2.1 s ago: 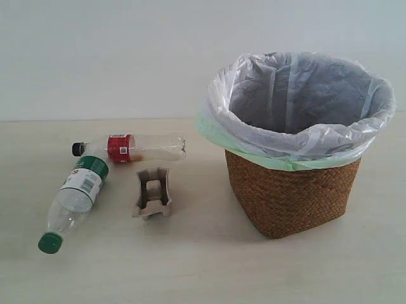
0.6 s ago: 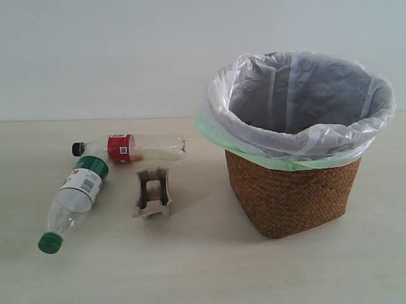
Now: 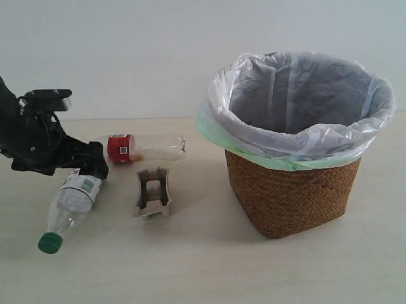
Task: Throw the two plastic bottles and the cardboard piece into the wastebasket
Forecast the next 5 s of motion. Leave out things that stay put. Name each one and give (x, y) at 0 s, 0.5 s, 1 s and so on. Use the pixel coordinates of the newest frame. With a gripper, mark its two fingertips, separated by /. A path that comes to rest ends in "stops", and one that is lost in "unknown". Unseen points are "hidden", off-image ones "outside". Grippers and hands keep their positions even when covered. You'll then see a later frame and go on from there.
clear bottle with green cap and label: (76, 197) (75, 197) (67, 182) (2, 56) (5, 67) (190, 26) (248, 59) (273, 111) (289, 143) stops
clear bottle with red label and black cap: (133, 148) (133, 148) (134, 143) (136, 139) (135, 141) (135, 141) (135, 141) (135, 141) (135, 141) (135, 141) (132, 130)
black robot gripper: (104, 177)/(51, 174) (101, 201)/(62, 197) (96, 186)/(56, 182) (32, 61)/(14, 77) (39, 51)/(25, 77) outside outside outside (111, 119)/(100, 120) (100, 153)/(82, 158) (102, 146)/(86, 156)

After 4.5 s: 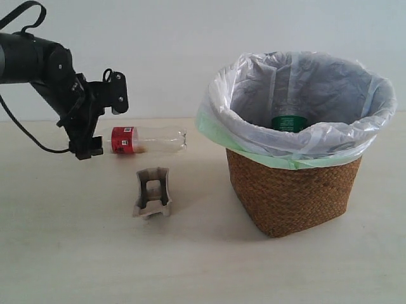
clear bottle with red label and black cap: (135, 141) (132, 130) (130, 119) hidden hidden hidden hidden (306, 117) (310, 122) stops
black robot gripper: (100, 153)/(82, 158) (102, 146)/(86, 156) (104, 139)/(90, 154) (128, 112)/(110, 129) (166, 71)/(140, 89) (204, 29)/(170, 50) (224, 26)/(194, 42) (231, 48)/(215, 56) (150, 87)/(140, 90) (137, 152)/(86, 136) (166, 186)/(122, 180)

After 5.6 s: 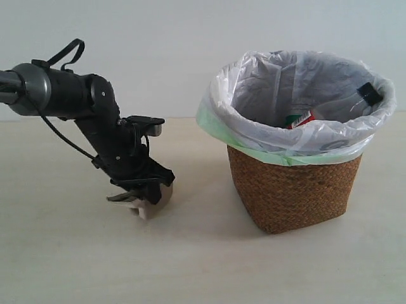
brown molded cardboard piece: (145, 196) (37, 57) hidden hidden hidden hidden hidden hidden hidden hidden hidden
black robot gripper: (157, 203)/(132, 194) (81, 63)/(46, 65) (145, 52)/(112, 51) (210, 41)/(179, 37) (248, 35)/(219, 29) outside outside outside outside outside outside

